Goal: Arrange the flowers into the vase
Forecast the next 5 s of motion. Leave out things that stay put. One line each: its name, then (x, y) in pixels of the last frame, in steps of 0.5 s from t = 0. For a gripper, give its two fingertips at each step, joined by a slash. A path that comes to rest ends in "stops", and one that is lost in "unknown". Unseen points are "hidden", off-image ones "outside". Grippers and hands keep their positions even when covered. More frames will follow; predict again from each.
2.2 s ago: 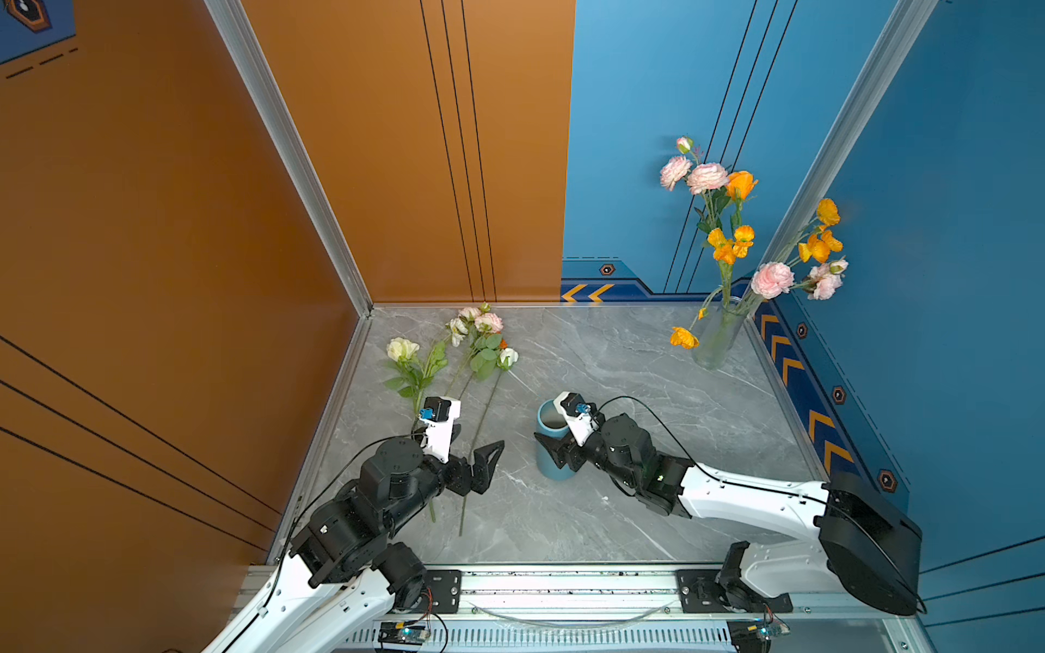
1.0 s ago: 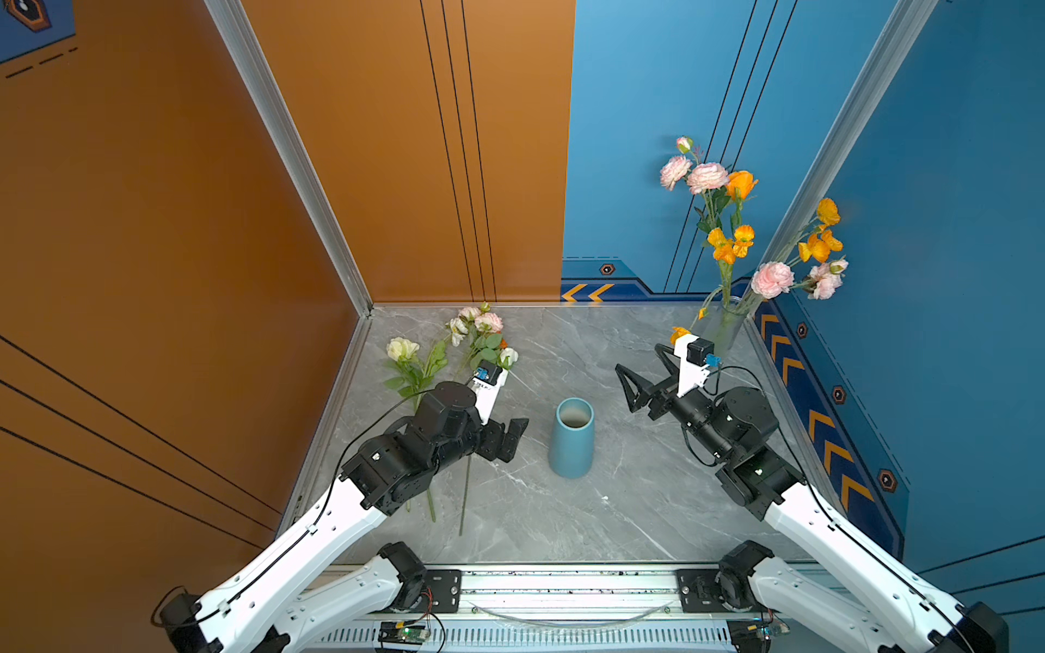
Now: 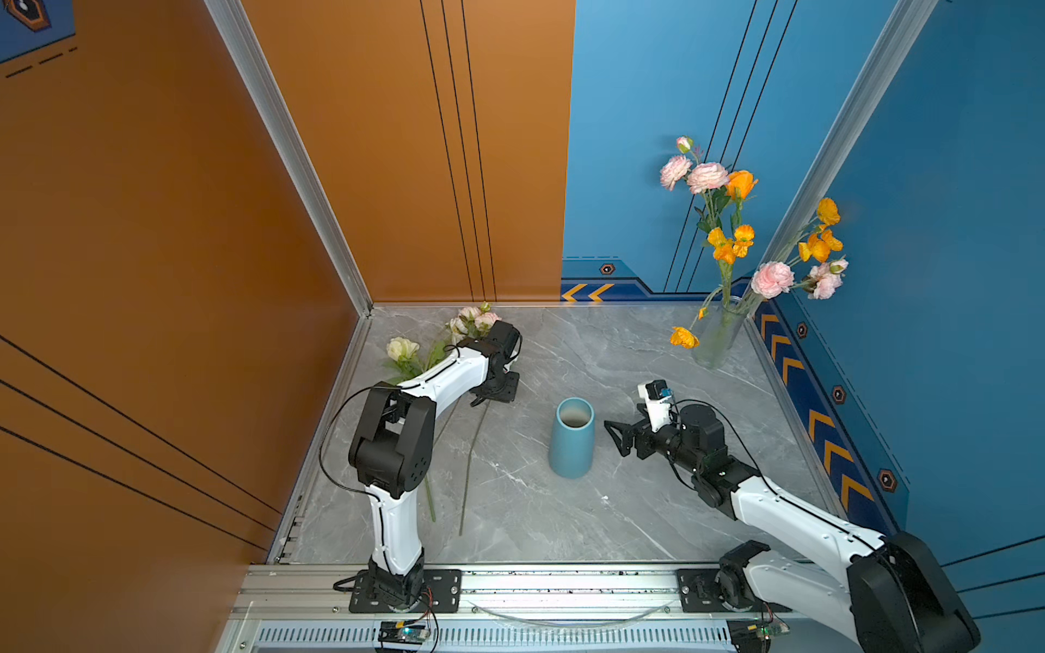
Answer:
white rose: (487, 428) (487, 428) (489, 420) (511, 362) (547, 303) (588, 290) (592, 302) (588, 309) (592, 323) (599, 338) (606, 353)
robot's left gripper: (493, 393)/(506, 396) (484, 397)/(498, 400) (491, 404)/(492, 404) (497, 349)/(499, 350) (535, 310)/(537, 311) (593, 310)/(595, 312) (576, 306)/(578, 308) (580, 309)/(582, 311) (583, 330)/(584, 331) (592, 371)/(594, 373) (583, 372)/(599, 386)
robot's right gripper: (606, 423)/(637, 407) (624, 429)/(648, 402) (613, 442)/(636, 408) (608, 452)/(629, 414) stops

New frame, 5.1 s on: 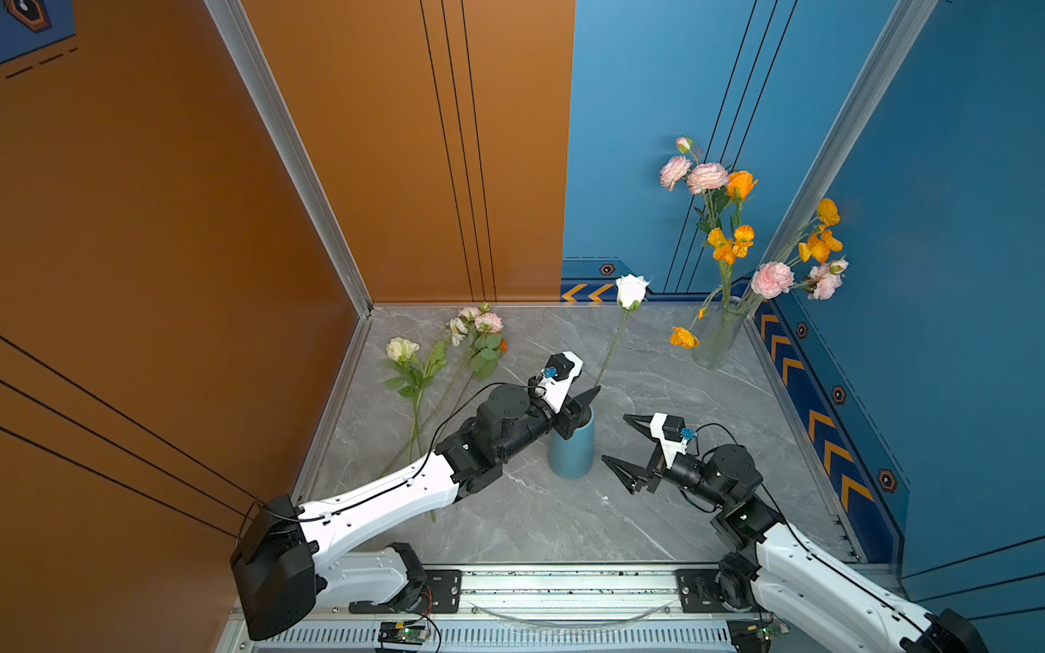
white rose: (607, 356) (596, 352) (584, 348) stops
pink rose spray: (465, 379) (465, 379) (465, 379) (465, 379) (461, 379) (453, 353) (435, 306) (416, 255) (438, 223) (498, 233) (532, 268)
orange sunflower: (472, 392) (472, 392) (472, 392) (472, 392) (472, 392) (482, 392) (488, 392) stops
cream rose with leaves: (411, 408) (411, 408) (411, 408) (411, 408) (411, 408) (385, 419) stops
robot's left gripper: (581, 372)/(598, 387) (471, 339)/(496, 344) (439, 385)/(454, 386) (436, 392)/(449, 392) (443, 399)/(453, 400) (454, 381)/(456, 382) (445, 364)/(447, 364) (467, 333)/(469, 333) (499, 309)/(501, 310) (555, 321)/(557, 322) (571, 347)/(573, 348)

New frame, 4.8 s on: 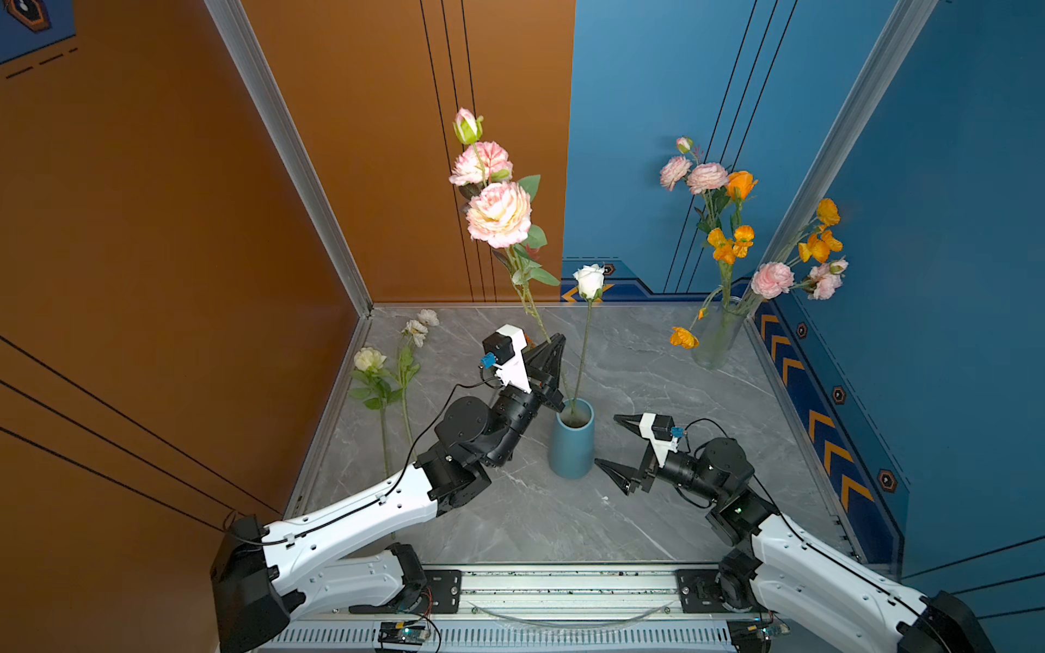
pink rose spray: (516, 251) (555, 294) (551, 301) (544, 308) (529, 314) stops
white poppy spray: (413, 393) (413, 393) (413, 393) (413, 393) (413, 393) (413, 393) (413, 393) (413, 393) (416, 392) (433, 386) (422, 341)
robot's left gripper: (561, 337)/(564, 337) (581, 370)/(584, 371) (576, 381)/(586, 384) (562, 385)/(583, 393) (504, 387)/(531, 397) (425, 401)/(442, 399) (395, 432)/(409, 425) (401, 425)/(413, 420) (405, 425)/(415, 421) (422, 417)/(423, 416) (422, 380)/(423, 379)
robot's right gripper: (596, 460)/(614, 418) (596, 460)/(614, 419) (596, 460)/(614, 419) (596, 460)/(614, 419) (596, 464)/(614, 421) (589, 478)/(603, 431) stops

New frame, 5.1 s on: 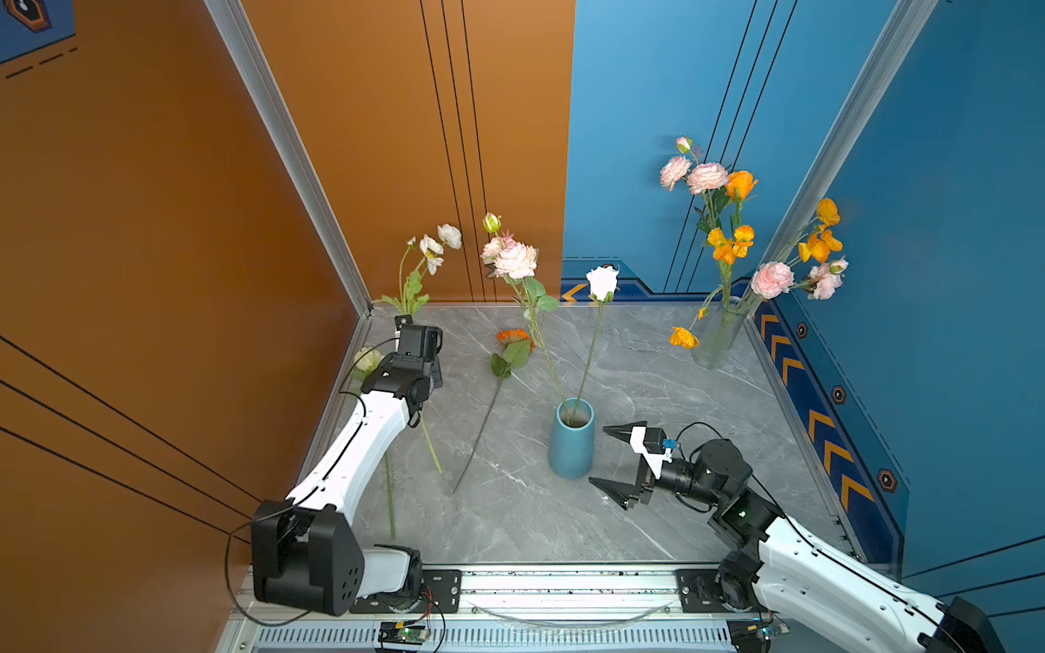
white poppy spray: (418, 330) (369, 264) (586, 248) (687, 254) (712, 274) (719, 325) (705, 359) (692, 371) (667, 341) (681, 353) (681, 356)
robot's left gripper: (410, 370)/(412, 369) (382, 360)/(384, 359) (547, 347)/(548, 348) (603, 322)/(605, 323) (614, 332)/(615, 333) (614, 370)/(615, 372) (604, 389)/(605, 390) (595, 400)/(598, 407) (575, 383)/(590, 411) (454, 347)/(494, 361) (435, 398)/(465, 398)

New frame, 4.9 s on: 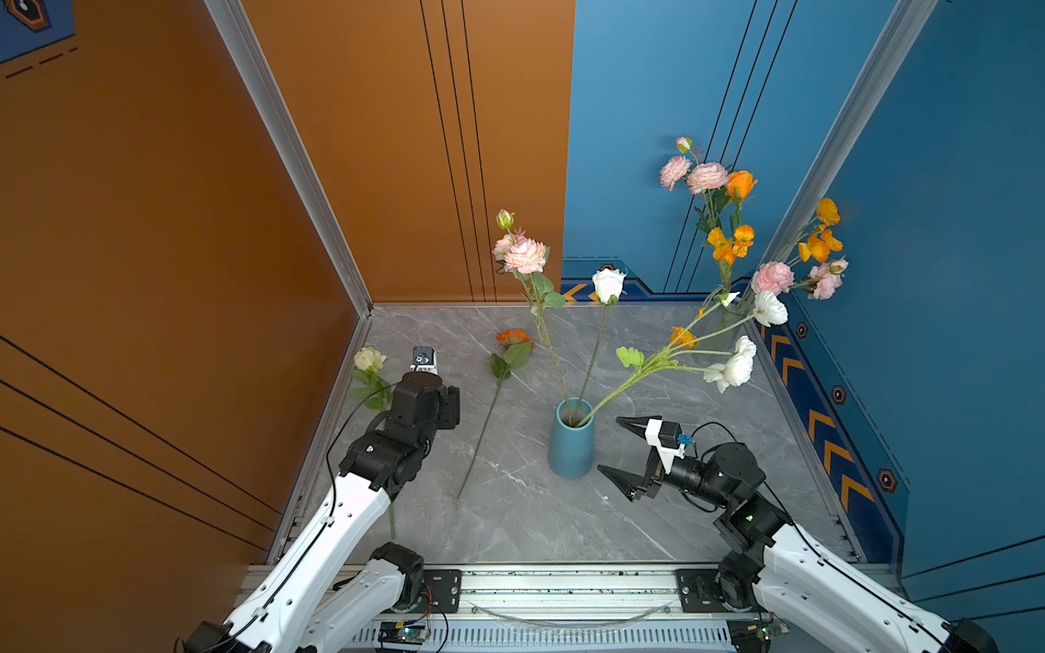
orange sunflower: (498, 395) (498, 395) (498, 395) (498, 395) (498, 397) (465, 385) (439, 345) (431, 307) (506, 284) (566, 273) (563, 307)
robot's left gripper: (420, 390)/(453, 390) (480, 402)/(500, 403) (495, 391)/(509, 391) (497, 390)/(508, 390) (498, 391)/(499, 391) (464, 381)/(465, 380) (404, 357)/(406, 357) (450, 323)/(452, 324) (571, 328)/(572, 330) (579, 299)/(581, 301) (579, 328)/(581, 329)

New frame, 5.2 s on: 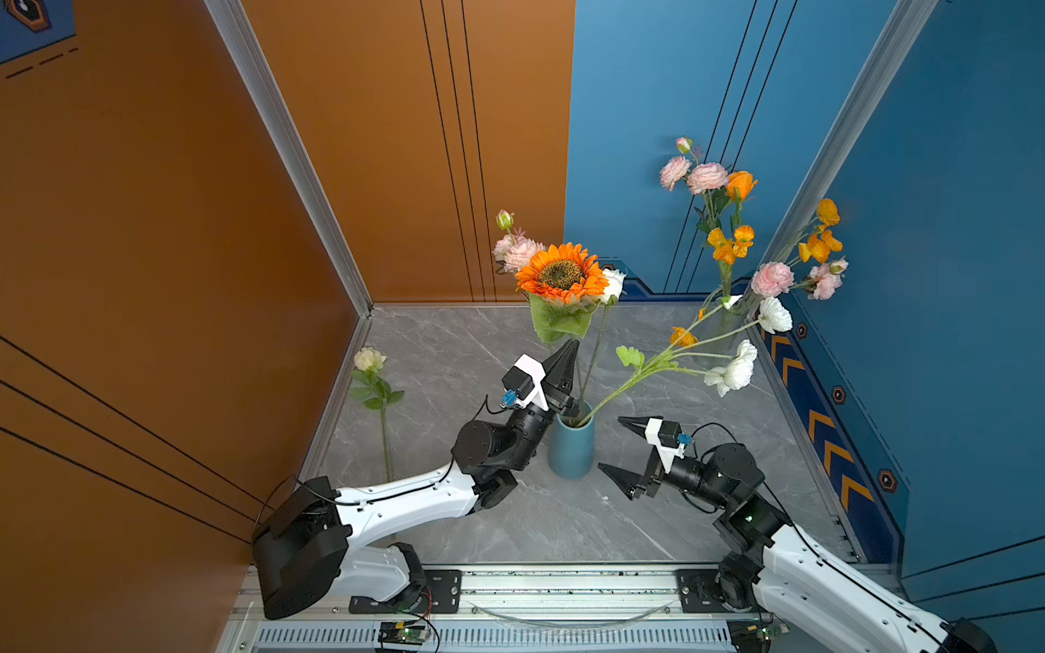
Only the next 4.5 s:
orange sunflower: (562, 320) (551, 353) (536, 371) (514, 386) (506, 388) (506, 394) stops
cream rose with leaves: (379, 421) (379, 421) (379, 421) (379, 421) (379, 421) (379, 421) (379, 421) (379, 421) (374, 414) (363, 397)
robot's left gripper: (576, 341)/(577, 342) (564, 375)/(567, 377) (557, 384)/(569, 390) (523, 403)/(552, 414) (500, 417)/(544, 437) (419, 439)/(463, 429) (371, 438)/(409, 415) (379, 435)/(392, 427) (384, 436)/(391, 432) (372, 394)/(374, 393)

